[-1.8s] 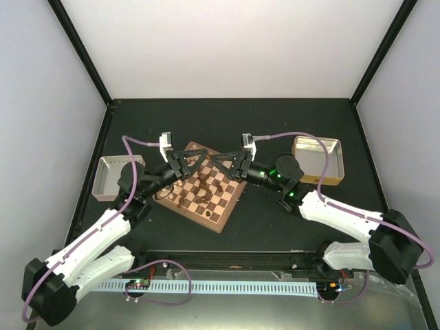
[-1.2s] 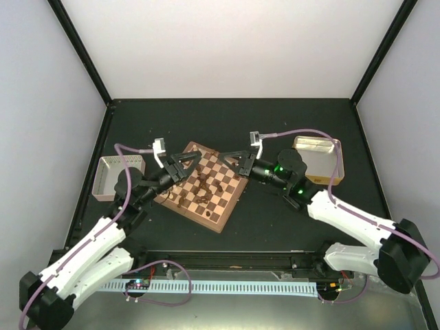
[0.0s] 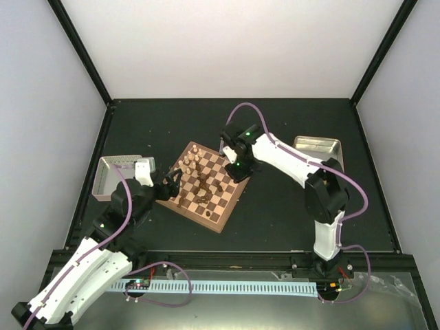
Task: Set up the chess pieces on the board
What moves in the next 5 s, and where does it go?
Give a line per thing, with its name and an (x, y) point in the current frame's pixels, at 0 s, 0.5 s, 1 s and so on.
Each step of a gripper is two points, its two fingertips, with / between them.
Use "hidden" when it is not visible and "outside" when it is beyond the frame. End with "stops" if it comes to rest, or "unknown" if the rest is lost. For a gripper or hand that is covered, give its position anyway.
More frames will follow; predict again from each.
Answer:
dark chess pawn: (220, 188) (220, 188) (220, 188) (220, 188) (220, 188) hidden (219, 208) stops
left gripper: (179, 170)/(182, 173) (180, 170)/(182, 173) (181, 170)/(183, 173) (182, 171)/(184, 173) (184, 171)/(186, 173) (185, 171)/(186, 173) (185, 171)/(187, 173) (185, 171)/(187, 173) (185, 171)/(187, 173) (188, 171)/(190, 173) (192, 172)/(194, 174)
right gripper: (232, 175)/(236, 178) (230, 178)/(234, 182) (230, 180)/(234, 184) (228, 182)/(233, 186) (226, 184)/(230, 188) (215, 196)/(220, 200) (215, 203)/(220, 206) (214, 200)/(219, 203) (212, 188)/(217, 191) (213, 183)/(217, 187) (214, 182)/(219, 186)

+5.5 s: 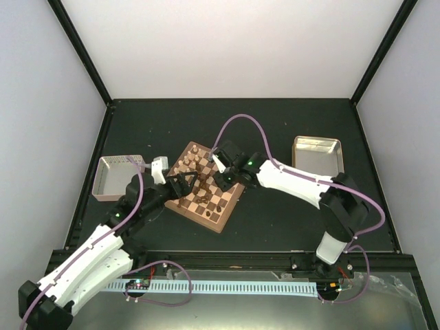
left gripper: (197, 172)/(198, 174) (203, 172)/(203, 175) (209, 173)/(208, 176) (199, 172)/(200, 175) (190, 171)/(191, 174) (186, 172)/(188, 174) (187, 173)/(188, 175) (188, 173)/(189, 175) (191, 173)/(193, 175) (195, 173)/(196, 175) (201, 172)/(201, 174)
right gripper: (216, 181)/(220, 186) (212, 179)/(215, 183) (209, 177)/(210, 180) (215, 173)/(217, 176) (220, 168)/(224, 172) (223, 168)/(228, 171) (224, 171)/(229, 173) (224, 170)/(229, 173) (223, 167)/(227, 172) (222, 165)/(226, 170) (217, 166)/(216, 175)

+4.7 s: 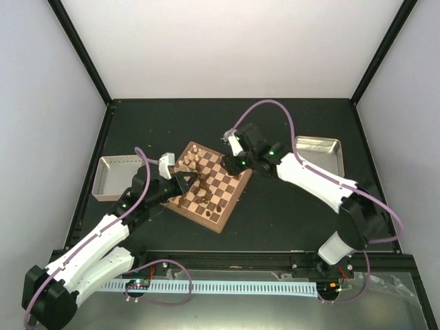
left gripper: (197, 173)/(197, 175) (203, 171)/(203, 173) (206, 169)/(206, 172) (207, 168)/(206, 173) (208, 169)/(207, 173) (205, 172)/(205, 177) (204, 167)/(204, 170) (223, 173)/(222, 180) (233, 176)/(231, 183) stops
right gripper: (222, 164)/(225, 170) (214, 167)/(211, 177) (204, 172)/(204, 179) (201, 175)/(203, 179) (202, 177)/(204, 180) (203, 177)/(205, 181) (219, 178)/(219, 181) (258, 168)/(259, 176) (265, 170)/(267, 177) stops

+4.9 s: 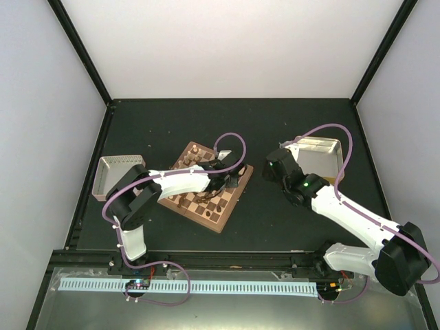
left gripper: (234, 177)/(232, 184) (234, 177)/(232, 184) (234, 176)/(231, 184) (220, 173)/(219, 180) (206, 180)/(205, 186) (206, 187)/(203, 194) (206, 186)/(203, 193) (206, 185)/(203, 192) (207, 182)/(204, 189) stops
right gripper: (264, 171)/(266, 178) (264, 171)/(266, 178) (265, 170)/(267, 177) (257, 164)/(258, 177) (249, 163)/(250, 178) (249, 161)/(250, 178) (251, 161)/(251, 177) (253, 160)/(253, 177) (249, 161)/(251, 176) (231, 167)/(236, 179) (217, 166)/(221, 174)

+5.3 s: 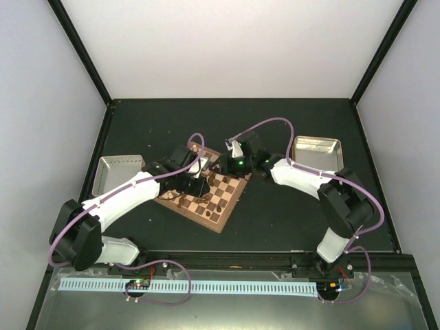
dark chess piece: (211, 179) (210, 183) (210, 187) (209, 190) stops
left gripper: (209, 186)/(207, 192) (208, 186)/(206, 192) (207, 187)/(205, 193) (205, 186)/(203, 193) (200, 175)/(198, 185) (194, 163)/(192, 177) (194, 163)/(194, 178) (195, 167)/(194, 180) (192, 168)/(191, 178) (184, 165)/(184, 171) (181, 167)/(181, 170)
right gripper: (210, 166)/(214, 171) (209, 166)/(213, 171) (209, 164)/(213, 169) (209, 163)/(212, 167) (205, 164)/(207, 167) (201, 165)/(202, 168) (196, 169)/(197, 171) (195, 171)/(196, 174) (199, 173)/(200, 176) (212, 174)/(213, 178) (220, 181)/(223, 185)

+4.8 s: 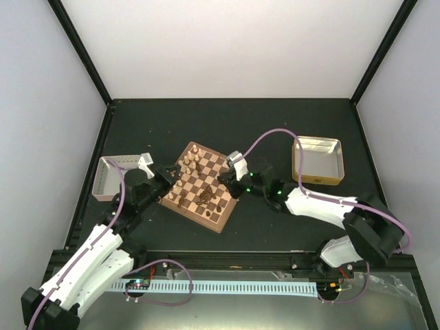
right gripper: (217, 177)/(219, 180) (225, 187)/(228, 192) (224, 187)/(226, 192) (223, 185)/(227, 190) (225, 188)/(230, 193) stops

